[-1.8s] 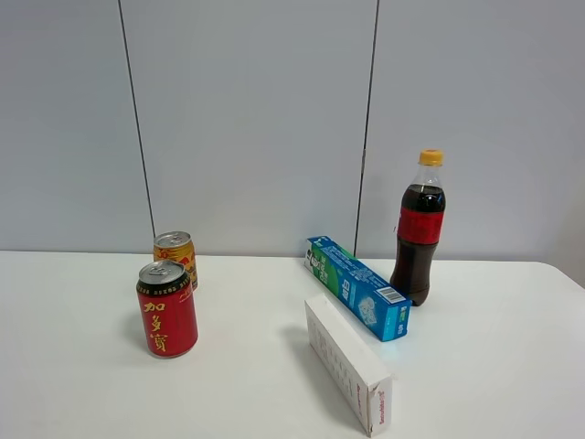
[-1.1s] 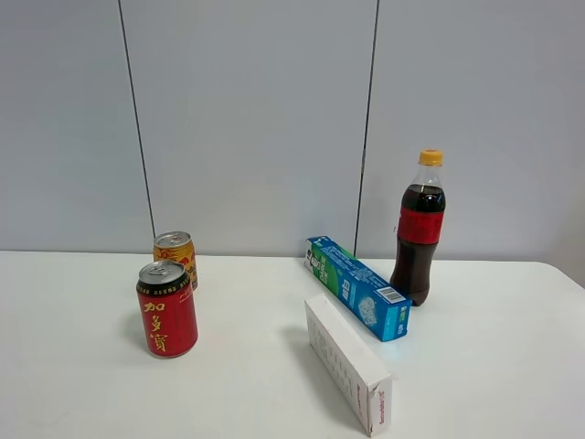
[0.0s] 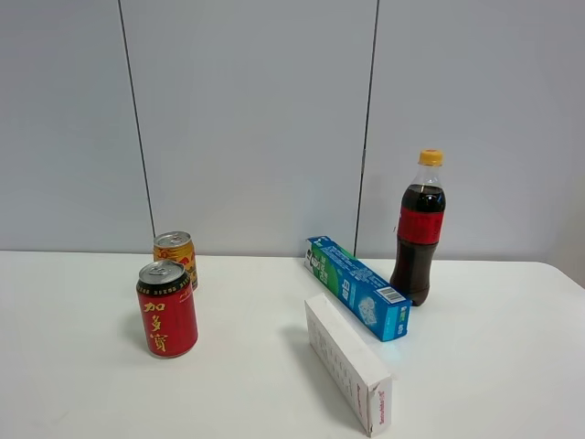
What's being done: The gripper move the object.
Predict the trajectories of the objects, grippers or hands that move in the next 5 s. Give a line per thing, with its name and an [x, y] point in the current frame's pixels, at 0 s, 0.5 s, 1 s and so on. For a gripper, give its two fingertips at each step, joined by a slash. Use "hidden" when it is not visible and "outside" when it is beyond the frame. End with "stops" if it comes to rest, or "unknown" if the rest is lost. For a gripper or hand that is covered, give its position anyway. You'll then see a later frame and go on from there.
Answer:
cola bottle with yellow cap: [420, 233] [420, 233] [420, 233] [420, 233] [420, 233] [420, 233] [419, 233] [417, 231] [416, 230] [414, 230] [394, 201]
black robot gripper: outside outside outside [554, 202]/[558, 199] [457, 235]/[479, 229] [438, 242]/[465, 235] [420, 242]/[452, 235] [402, 232]/[441, 226] [391, 228]/[432, 222] [384, 228]/[424, 221] [360, 199]/[400, 193]

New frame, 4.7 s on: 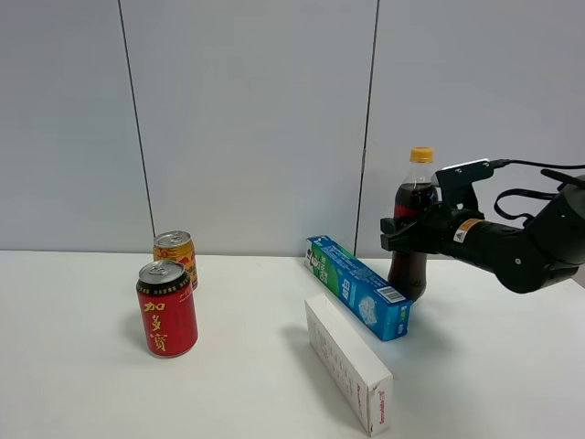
cola bottle with yellow cap: [413, 230] [379, 179] [345, 129] [291, 138] [256, 173] [252, 205] [251, 229] [255, 230] [257, 231] stops
black robot gripper: [381, 228]/[421, 220] [343, 177]/[383, 171] [306, 127]/[345, 121] [254, 141]/[292, 132] [223, 178]/[259, 167] [220, 209]/[254, 198] [217, 231]/[252, 220] [211, 227]/[257, 213] [209, 222]/[259, 207] [215, 211]/[262, 198] [245, 173]/[285, 163]

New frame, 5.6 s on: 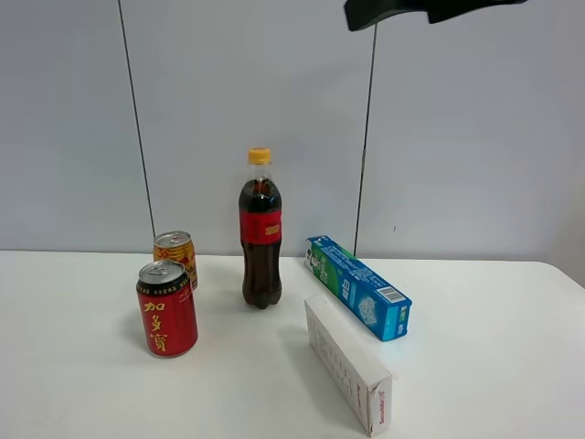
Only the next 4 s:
black robot gripper: [348, 18]/[364, 16] [497, 48]/[506, 47] outside outside outside outside outside outside outside

